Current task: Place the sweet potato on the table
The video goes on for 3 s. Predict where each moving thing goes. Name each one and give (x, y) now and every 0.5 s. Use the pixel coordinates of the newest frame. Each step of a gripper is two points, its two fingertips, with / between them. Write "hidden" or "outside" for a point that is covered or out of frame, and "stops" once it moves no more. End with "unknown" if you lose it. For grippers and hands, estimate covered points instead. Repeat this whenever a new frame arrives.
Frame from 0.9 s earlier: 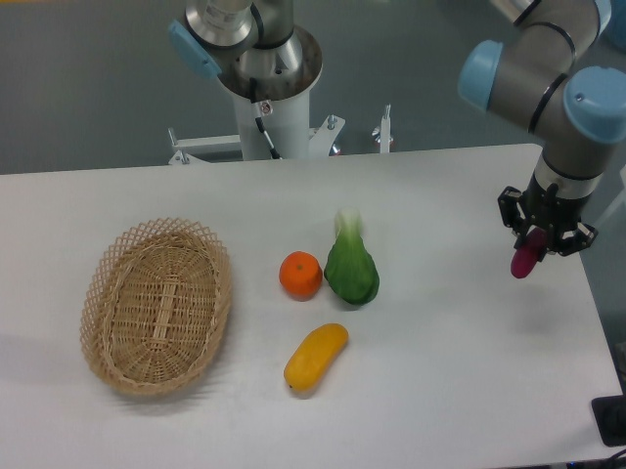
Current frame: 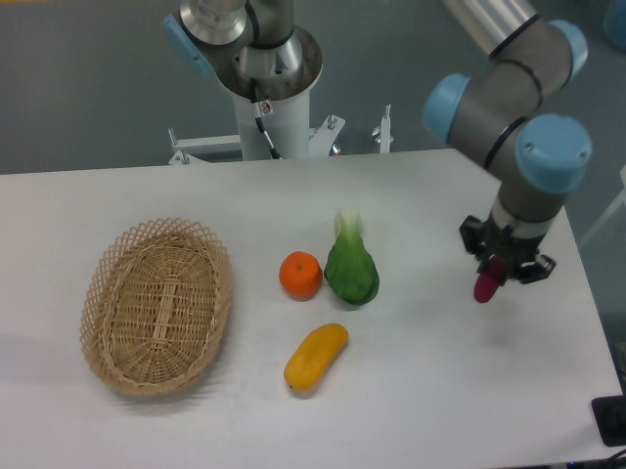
purple sweet potato: (491, 278) (439, 302) (401, 325) (394, 338) (390, 346) stops
gripper: (498, 276)/(491, 272) (436, 298)/(430, 294) (405, 322)/(396, 318) (429, 342)/(380, 319) (468, 320)/(417, 295) (514, 295)/(463, 266) (548, 273)/(498, 243)

